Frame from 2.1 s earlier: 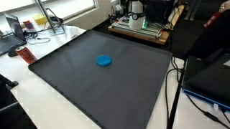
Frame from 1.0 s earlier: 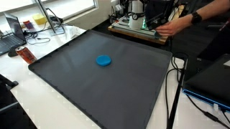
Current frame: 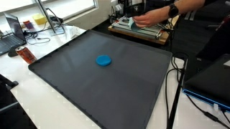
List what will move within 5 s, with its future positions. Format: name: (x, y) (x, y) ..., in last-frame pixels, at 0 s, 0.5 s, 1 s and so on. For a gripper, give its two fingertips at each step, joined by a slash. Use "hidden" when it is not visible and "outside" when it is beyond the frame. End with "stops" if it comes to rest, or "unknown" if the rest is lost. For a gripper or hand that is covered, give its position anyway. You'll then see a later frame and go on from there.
teal scoop with black grip block: (135, 15) (133, 12) (131, 12) (130, 13) (129, 13) (129, 11) (125, 11) (121, 11) (120, 14) (114, 25) (105, 37)
gripper: (125, 10)/(141, 7) (122, 10)/(138, 6) (125, 11)/(134, 9) (125, 11)/(133, 9) (124, 10)/(132, 9) (123, 6)/(131, 4) (113, 2)/outside (113, 2)/outside (113, 4)/(121, 1) (108, 18)/(115, 17) (98, 33)/(105, 35)

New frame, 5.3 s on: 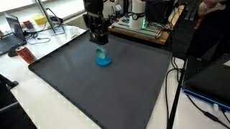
teal scoop with black grip block: (100, 44) (97, 48) (95, 48) (100, 46) (101, 41) (102, 39) (102, 41) (103, 43) (103, 45) (103, 48) (102, 50)
gripper: (94, 38)/(100, 40) (92, 43)/(98, 46) (90, 42)/(96, 46) (95, 40)/(100, 45) (98, 34)/(104, 39) (98, 27)/(103, 35) (98, 33)/(103, 41) (98, 36)/(102, 44) (103, 38)/(106, 47) (104, 43)/(107, 52) (103, 45)/(105, 54)

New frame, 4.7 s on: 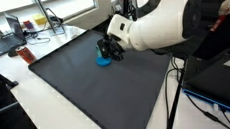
teal scoop with black grip block: (102, 49) (103, 50) (100, 48) (98, 45) (94, 41) (91, 37) (92, 37) (91, 39) (89, 40) (87, 42) (86, 44)
gripper: (103, 44)/(106, 53) (104, 45)/(107, 54) (105, 44)/(110, 52) (96, 39)/(103, 45) (87, 35)/(95, 38) (83, 32)/(91, 33) (85, 34)/(92, 34) (84, 35)/(91, 34) (82, 38)/(89, 37) (80, 41)/(85, 37) (79, 44)/(84, 40)

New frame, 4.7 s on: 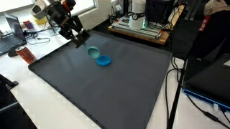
teal scoop with black grip block: (86, 43) (87, 44) (90, 44) (90, 45) (88, 48) (88, 48) (88, 45) (89, 41) (92, 40) (96, 38) (99, 37)
gripper: (79, 43)/(84, 39) (81, 45)/(85, 40) (84, 45)/(87, 40) (84, 47)/(87, 41) (81, 49)/(84, 44) (83, 48)/(86, 44) (83, 45)/(86, 42) (83, 40)/(86, 36) (86, 38)/(90, 36) (90, 35)/(95, 33) (97, 31)/(102, 29)

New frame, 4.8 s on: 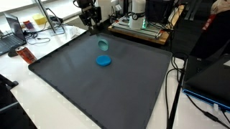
teal scoop with black grip block: (99, 36) (100, 37) (101, 39) (102, 42) (101, 49) (101, 51) (101, 52) (101, 52) stops
gripper: (93, 32)/(99, 31) (98, 30)/(104, 29) (98, 32)/(104, 31) (96, 39)/(103, 37) (96, 45)/(102, 44) (95, 48)/(101, 47) (95, 48)/(101, 48) (95, 48)/(101, 47) stops

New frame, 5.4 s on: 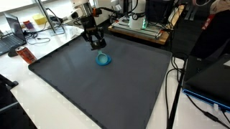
teal scoop with black grip block: (100, 50) (100, 50) (100, 49) (100, 49) (99, 45) (98, 40) (97, 33) (96, 28) (97, 25) (96, 23) (95, 22)
blue dough disc: (103, 60) (103, 60) (103, 59) (103, 58) (102, 53) (102, 51) stops
gripper: (95, 46)/(101, 45) (94, 46)/(101, 45) (94, 46)/(101, 45) (94, 45)/(100, 44) (93, 42)/(100, 41) (93, 37)/(99, 36) (91, 30)/(97, 29) (89, 22)/(96, 24) (91, 19)/(98, 21) (91, 16)/(98, 20) (91, 14)/(96, 19)

